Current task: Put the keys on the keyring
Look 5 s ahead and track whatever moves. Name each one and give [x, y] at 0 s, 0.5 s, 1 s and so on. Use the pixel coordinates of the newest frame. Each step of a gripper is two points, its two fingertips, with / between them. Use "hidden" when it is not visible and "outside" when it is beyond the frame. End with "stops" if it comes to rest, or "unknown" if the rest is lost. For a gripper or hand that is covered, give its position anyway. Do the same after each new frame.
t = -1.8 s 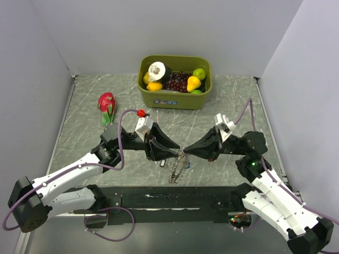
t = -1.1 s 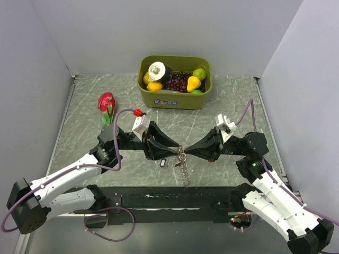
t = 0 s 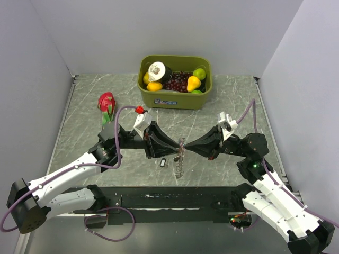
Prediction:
metal keyring disc with tagged keys: [180, 158] [179, 161] [180, 162] [181, 162] [181, 164] [181, 165] [179, 164] [179, 163] [182, 162] [184, 162] [185, 162]

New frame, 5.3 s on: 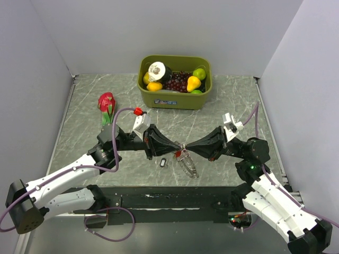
metal keyring disc with tagged keys: [186, 160] [183, 159] [178, 163] [177, 170] [177, 170] [175, 163] [179, 166] [183, 169] [181, 166] [180, 163] [184, 163]
robot's left gripper: [180, 147]/[180, 147] [179, 145]/[179, 145] [186, 138]/[186, 138] [192, 144]/[192, 144] [177, 146]/[177, 146] [170, 138]/[170, 138] [175, 144]/[176, 146] [180, 149]/[180, 155] [182, 150]/[183, 154] [182, 147]/[183, 150] [184, 150]/[184, 150]
robot's right gripper: [186, 145]/[186, 145] [185, 146]/[185, 146] [185, 146]/[185, 146] [185, 147]/[185, 147] [182, 151]/[182, 151] [181, 154]/[181, 154] [184, 151]/[184, 151] [184, 156]/[184, 156] [185, 155]/[185, 155] [186, 151]/[186, 151] [187, 151]/[187, 151]

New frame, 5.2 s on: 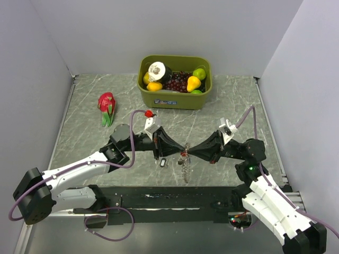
metal keyring disc with tagged keys: [186, 163] [180, 174] [173, 182] [173, 182] [173, 182] [173, 182] [173, 182] [173, 183] [174, 182] [180, 171] [180, 168]
robot's left gripper: [185, 149]/[185, 149] [185, 152]/[185, 152] [177, 146]/[177, 146] [143, 141]/[155, 143] [144, 143]/[156, 144] [140, 145]/[150, 144] [142, 147]/[152, 146] [143, 147]/[152, 146] [143, 146]/[152, 146] [143, 146]/[152, 146] [144, 148]/[153, 149]
robot's right gripper: [187, 150]/[187, 150] [185, 149]/[185, 147] [183, 156]/[185, 145] [173, 171]/[180, 159] [171, 171]/[182, 161] [161, 181]/[170, 169] [162, 190]/[170, 179] [161, 193]/[167, 185] [162, 195]/[163, 194] [169, 175]/[171, 174] [167, 159]/[180, 152]

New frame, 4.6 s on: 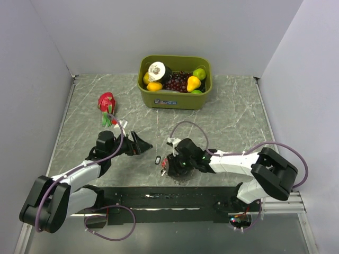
robot's left gripper: [143, 146]/[152, 146] [146, 150]/[154, 151] [161, 166]/[168, 169] [166, 163]/[173, 167] [166, 157]/[173, 161] [155, 144]/[162, 146] [156, 149]/[163, 150] stops
robot's right gripper: [168, 174]/[172, 171] [168, 159]/[181, 152] [178, 161]/[190, 156] [189, 156]/[200, 155] [192, 162]/[203, 160] [192, 162]/[202, 161] [192, 159]/[197, 158] [192, 154]/[195, 154] [196, 161]/[198, 162] [192, 161]/[194, 163] [194, 159]/[194, 159]

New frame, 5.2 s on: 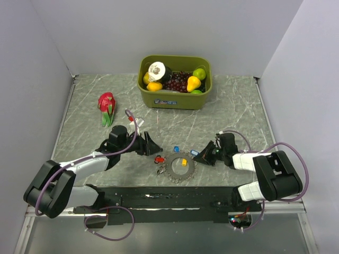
metal keyring disc with tagged keys: [180, 167] [187, 159] [188, 156] [189, 153] [185, 155] [183, 156] [182, 156] [182, 156] [179, 155] [173, 155] [174, 160]
robot's left gripper: [155, 148]/[162, 149] [155, 146]/[162, 148] [157, 139]/[164, 143] [162, 135]/[167, 141] [176, 132]/[178, 142] [184, 138]/[184, 146] [184, 142]/[184, 148] [185, 146]/[185, 146] [182, 145]/[182, 145] [175, 148]/[175, 148] [176, 151]/[176, 151]
robot's right gripper: [194, 158]/[194, 158] [200, 148]/[200, 148] [197, 146]/[197, 146] [193, 143]/[193, 143] [187, 145]/[187, 145] [186, 147]/[186, 147] [185, 147]/[185, 147] [183, 150]/[185, 144] [184, 152]/[190, 135] [185, 161]/[188, 142] [180, 160]/[180, 147]

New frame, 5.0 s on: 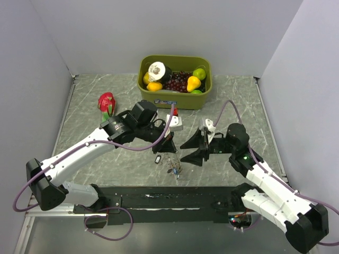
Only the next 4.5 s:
metal keyring disc with tagged keys: [174, 160] [175, 159] [175, 156] [176, 148] [178, 146] [179, 143] [179, 139] [181, 140] [178, 141] [175, 146]
robot's left gripper: [176, 151]/[176, 151] [177, 151]/[177, 151] [176, 145]/[177, 149] [166, 128]/[169, 135] [173, 130]/[174, 136] [178, 133]/[179, 139] [180, 134]/[180, 135] [181, 132]/[181, 132] [178, 135]/[178, 135] [176, 140]/[176, 140]
robot's right gripper: [180, 159]/[180, 147] [176, 152]/[176, 149] [175, 149]/[175, 149] [179, 141]/[179, 141] [182, 137]/[182, 137] [181, 136]/[181, 136] [180, 136]/[180, 136] [181, 140]/[182, 134] [177, 145]/[178, 135] [177, 148]/[177, 141]

